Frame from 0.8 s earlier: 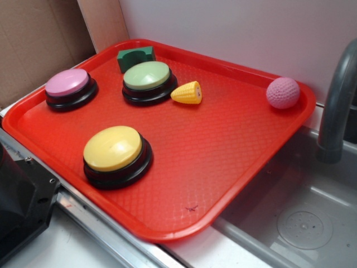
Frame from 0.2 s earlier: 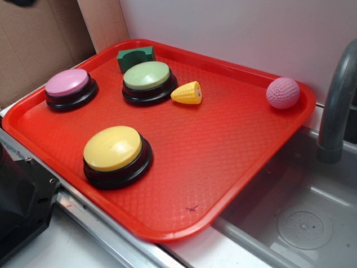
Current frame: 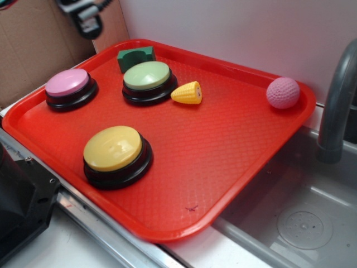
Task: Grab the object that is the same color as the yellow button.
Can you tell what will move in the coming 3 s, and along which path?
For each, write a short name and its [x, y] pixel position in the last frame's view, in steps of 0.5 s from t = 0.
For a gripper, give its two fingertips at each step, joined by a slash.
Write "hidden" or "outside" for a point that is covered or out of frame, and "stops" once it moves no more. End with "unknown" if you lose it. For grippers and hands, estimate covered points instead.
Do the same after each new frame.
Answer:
yellow toy corn: [187, 93] [187, 93] [187, 93] [187, 93] [187, 93] [186, 74] [185, 63]
robot's right gripper: [89, 21]/[103, 37] [157, 29]/[166, 49] [203, 64]/[202, 86] [208, 86]/[200, 112] [203, 89]/[195, 115] [209, 98]/[204, 118] [175, 48]/[185, 70]

